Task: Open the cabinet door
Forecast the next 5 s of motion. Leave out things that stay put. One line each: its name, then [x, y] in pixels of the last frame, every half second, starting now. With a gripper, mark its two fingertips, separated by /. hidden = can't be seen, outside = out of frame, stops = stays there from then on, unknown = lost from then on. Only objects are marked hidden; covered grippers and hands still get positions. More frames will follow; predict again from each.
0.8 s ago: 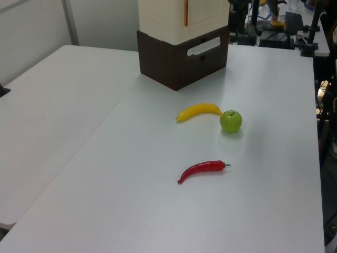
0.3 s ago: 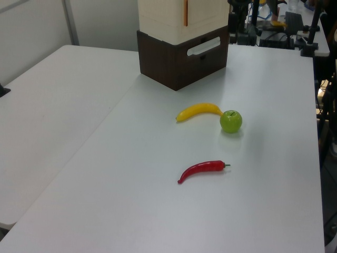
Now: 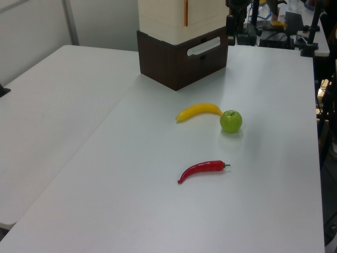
gripper: [239, 34]/[232, 45] [226, 27]/[212, 36] [211, 15]/[196, 21] [198, 11]/[183, 17] [194, 11]/[179, 17] [190, 14]/[183, 16] [187, 15]/[185, 16] [188, 15]/[186, 16] [194, 15]/[191, 17] [209, 3]/[193, 9] outside

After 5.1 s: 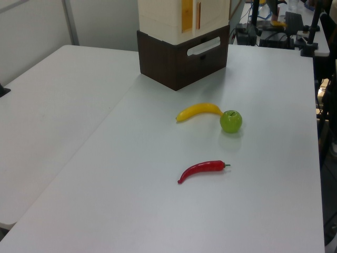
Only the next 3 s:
wooden cabinet door: [208, 15] [209, 15] [210, 15] [222, 16] [236, 15] [251, 13] [256, 11]
gripper: outside outside outside outside/[203, 5] [230, 1]/[221, 13] [237, 4]/[228, 14] [228, 19]/[219, 29]

